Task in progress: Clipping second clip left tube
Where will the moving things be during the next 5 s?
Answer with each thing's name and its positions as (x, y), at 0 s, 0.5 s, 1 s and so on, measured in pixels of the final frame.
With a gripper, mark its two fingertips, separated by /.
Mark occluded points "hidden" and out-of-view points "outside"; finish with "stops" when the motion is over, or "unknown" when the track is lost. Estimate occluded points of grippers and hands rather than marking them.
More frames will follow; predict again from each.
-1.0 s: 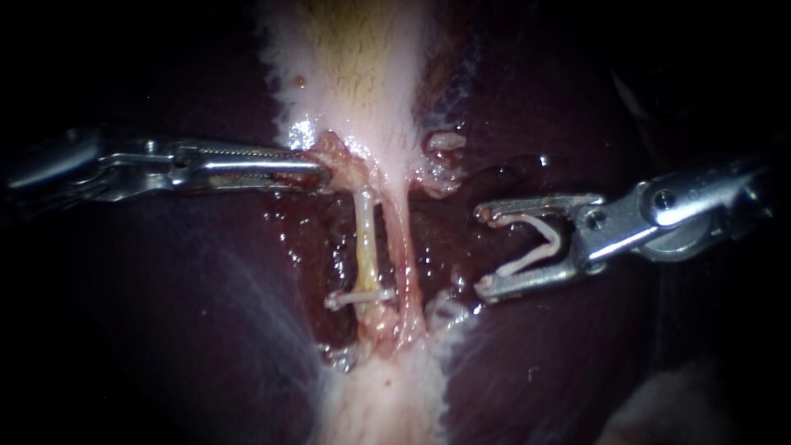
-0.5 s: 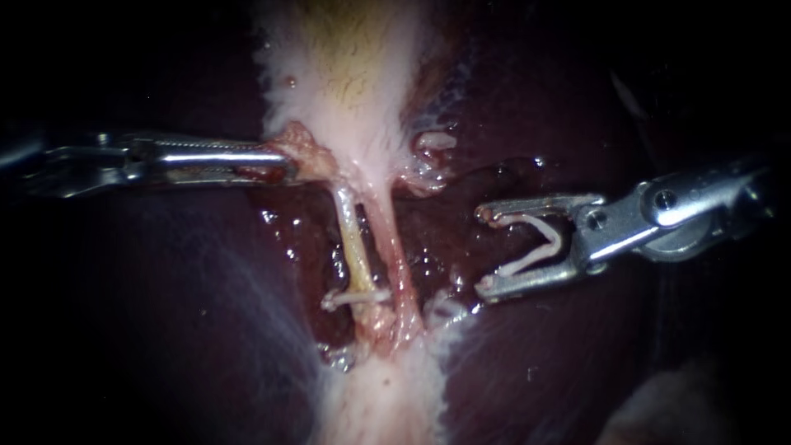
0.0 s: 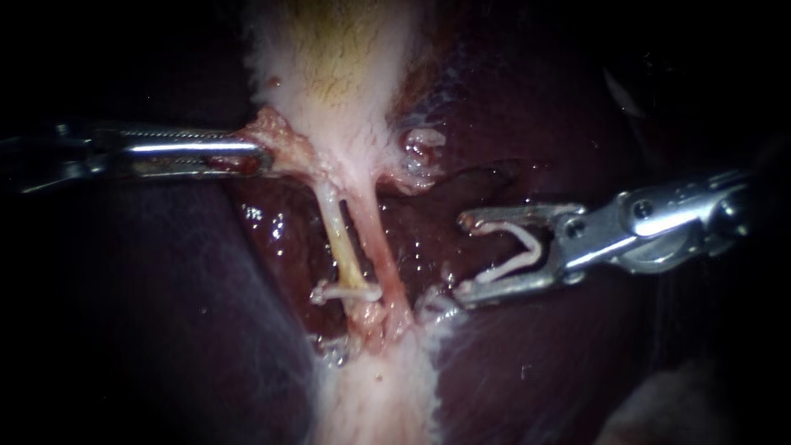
white surgical clip: (502, 256) (440, 281) (407, 285) (393, 282) (381, 280) (354, 299) (337, 324) (331, 344) (331, 343) (330, 334) (335, 330)
right gripper: (460, 221)/(456, 297) (402, 249)/(394, 320) (374, 254)/(364, 323) (363, 253)/(349, 318) (356, 250)/(341, 314) (326, 269)/(314, 333) (300, 296)/(294, 360) (286, 318)/(286, 382) (285, 325)/(288, 372) (285, 331)/(288, 352) (289, 331)/(292, 349)

